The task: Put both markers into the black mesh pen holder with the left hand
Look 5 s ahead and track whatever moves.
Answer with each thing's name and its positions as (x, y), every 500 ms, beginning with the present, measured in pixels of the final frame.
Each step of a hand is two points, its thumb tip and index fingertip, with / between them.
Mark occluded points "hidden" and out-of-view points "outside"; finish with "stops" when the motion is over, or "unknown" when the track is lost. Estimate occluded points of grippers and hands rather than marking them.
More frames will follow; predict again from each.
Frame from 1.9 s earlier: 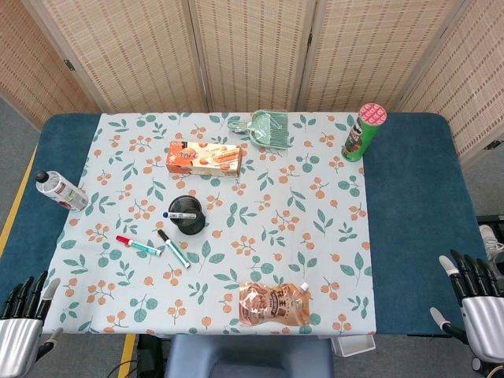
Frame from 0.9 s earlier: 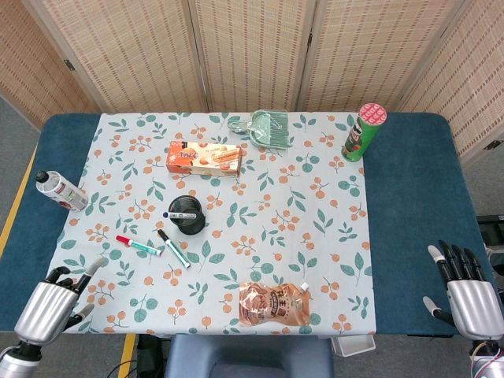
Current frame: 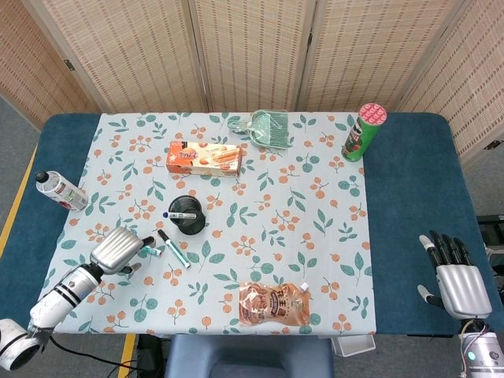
red-capped marker: (139, 246) (139, 246) (139, 246) (139, 246) (139, 246) (138, 242) (166, 212) (192, 195) (186, 196) (187, 204) (193, 209)
left robot hand: (140, 265)/(154, 243) (142, 256)/(150, 240) (145, 255)/(152, 240) (147, 254)/(154, 241) (147, 254)/(152, 243) (147, 252)/(149, 239) (173, 214)/(169, 203) (198, 193)/(192, 184) (191, 196)/(185, 186) (191, 204)/(185, 194) (192, 218)/(190, 170)
right robot hand: (419, 286)/(421, 236) (417, 284)/(418, 235) (416, 285)/(416, 235) (417, 283)/(417, 234) (417, 283)/(416, 236) (416, 283)/(415, 236) (417, 283)/(417, 236) (417, 286)/(415, 238) (420, 287)/(418, 240) (417, 291)/(415, 243) (415, 292)/(411, 244)

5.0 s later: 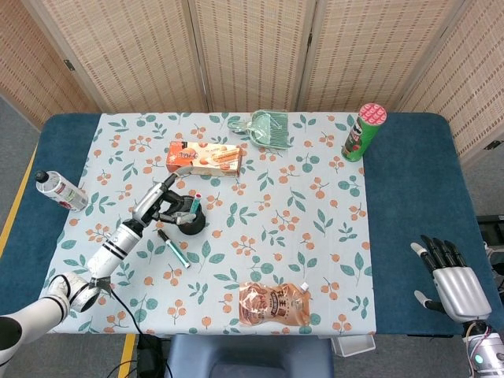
black-capped marker: (174, 248) (174, 248) (174, 248) (174, 248) (174, 248) (174, 248) (172, 250) (172, 246) (168, 225) (187, 193) (189, 194)
left robot hand: (194, 216)/(192, 168) (155, 248)/(158, 200) (146, 274)/(161, 244) (155, 272)/(174, 253) (171, 266)/(184, 254) (180, 263)/(187, 256) (177, 265)/(184, 258) (178, 260)/(184, 251) (171, 224)/(174, 210) (194, 187)/(189, 175) (195, 187)/(190, 176)
right robot hand: (416, 291)/(412, 244) (411, 296)/(406, 248) (406, 297)/(398, 250) (404, 296)/(396, 251) (406, 295)/(398, 249) (408, 294)/(401, 247) (408, 294)/(400, 248) (407, 293)/(400, 247) (407, 293)/(400, 246) (410, 291)/(404, 245) (413, 294)/(407, 247)

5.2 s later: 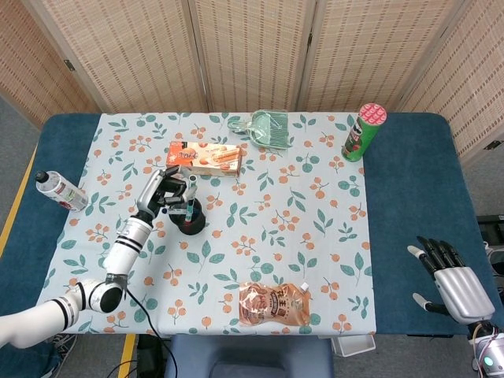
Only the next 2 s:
black-capped marker: (191, 195) (193, 209) stops
left robot hand: (196, 187)/(190, 176) (202, 221)/(194, 173) (144, 237)/(140, 180) (49, 275)/(42, 221) (17, 315)/(2, 268)
right robot hand: (414, 295)/(409, 247) (413, 296)/(407, 249) (413, 296)/(408, 248) (422, 289)/(422, 242) (437, 282)/(445, 236)

